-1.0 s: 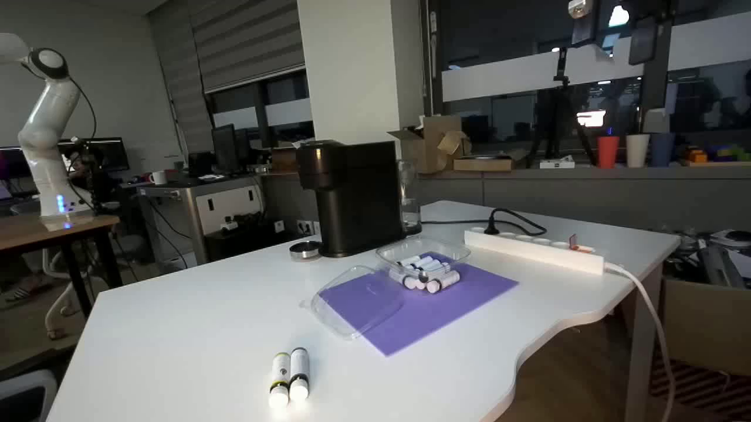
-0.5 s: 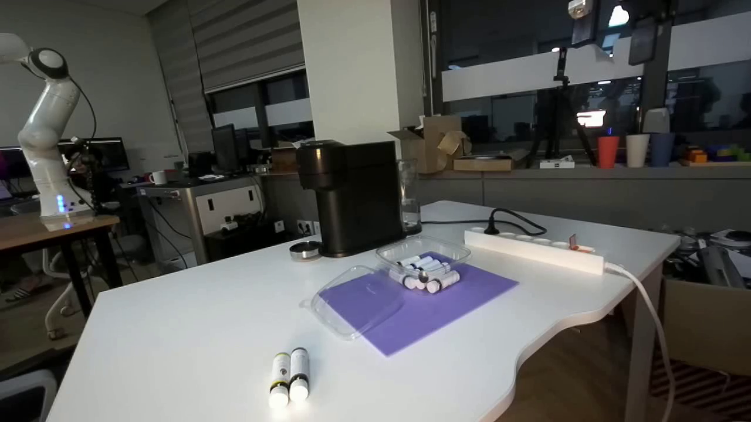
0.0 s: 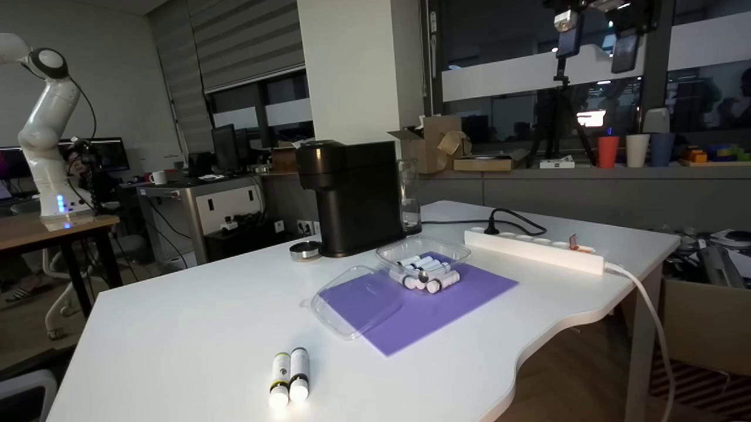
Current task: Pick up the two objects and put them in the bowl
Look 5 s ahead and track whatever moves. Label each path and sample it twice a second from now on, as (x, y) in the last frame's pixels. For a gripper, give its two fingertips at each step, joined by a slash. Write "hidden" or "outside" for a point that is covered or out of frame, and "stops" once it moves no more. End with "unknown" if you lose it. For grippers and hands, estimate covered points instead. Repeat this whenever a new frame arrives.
white glue stick with yellow band: (279, 380) (279, 380) (279, 380) (279, 380) (279, 380) (279, 380) (279, 380) (279, 380) (279, 380) (275, 365) (283, 338)
white glue stick with black band: (299, 375) (299, 375) (299, 375) (299, 375) (299, 375) (299, 375) (299, 375) (299, 375) (299, 375) (294, 360) (301, 333)
black two-finger gripper: (566, 56)/(621, 73) (470, 132)/(530, 138) (356, 218)/(419, 216) (276, 269)/(351, 262) (276, 275)/(350, 268) (275, 287)/(348, 278) (268, 326)/(339, 313) (250, 364)/(323, 352) (253, 382)/(323, 369) (259, 368)/(309, 359) (273, 343)/(312, 335)

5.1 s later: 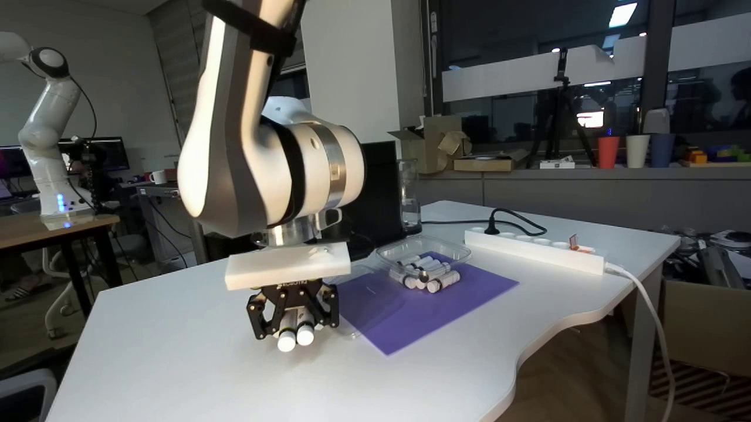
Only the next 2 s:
white glue stick with yellow band: (287, 329) (309, 264) (357, 236) (403, 230) (404, 232)
white glue stick with black band: (305, 325) (323, 261) (368, 231) (412, 225) (413, 227)
black two-finger gripper: (277, 335)/(316, 327) (300, 270)/(332, 263) (346, 244)/(372, 236) (391, 238)/(415, 232) (392, 240)/(415, 232)

